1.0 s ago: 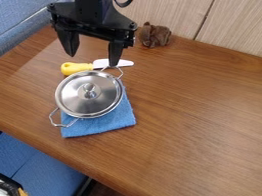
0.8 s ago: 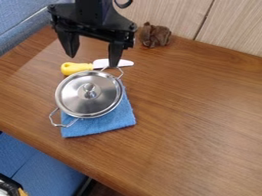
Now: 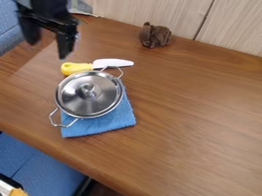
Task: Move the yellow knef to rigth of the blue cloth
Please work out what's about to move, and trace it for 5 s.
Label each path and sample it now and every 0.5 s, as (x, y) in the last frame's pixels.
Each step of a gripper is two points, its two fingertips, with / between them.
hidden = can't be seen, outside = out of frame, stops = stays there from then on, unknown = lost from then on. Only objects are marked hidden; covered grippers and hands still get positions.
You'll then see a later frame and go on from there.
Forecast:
toy knife with yellow handle: (96, 66) (96, 66) (96, 66) (95, 65) (94, 65) (93, 49) (123, 36) (153, 55) (175, 95) (181, 125) (177, 129)
black robot gripper: (32, 44)/(62, 59) (52, 50)/(70, 67) (63, 59)/(75, 75) (66, 65)/(73, 76) (65, 67)/(72, 77) (64, 53)/(73, 64) (91, 44)/(104, 56) (117, 66)/(134, 81) (135, 105)/(153, 123) (140, 132)/(157, 152) (136, 133)/(156, 157)

